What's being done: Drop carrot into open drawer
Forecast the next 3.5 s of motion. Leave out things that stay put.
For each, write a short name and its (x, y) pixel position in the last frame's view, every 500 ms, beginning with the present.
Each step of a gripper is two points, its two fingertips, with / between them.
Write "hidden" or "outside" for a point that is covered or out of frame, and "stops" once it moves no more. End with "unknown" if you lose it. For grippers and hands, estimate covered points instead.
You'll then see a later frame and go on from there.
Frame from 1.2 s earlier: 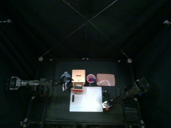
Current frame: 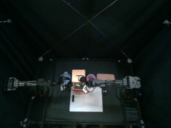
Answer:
orange toy carrot: (85, 90) (82, 89) (81, 87) (80, 86) stops
robot's right gripper: (82, 90)/(85, 87) (80, 89)/(83, 86) (79, 90)/(82, 86) (78, 88)/(81, 85) (76, 87)/(80, 83) (76, 86)/(79, 83) (76, 88)/(79, 84) (77, 89)/(80, 85)

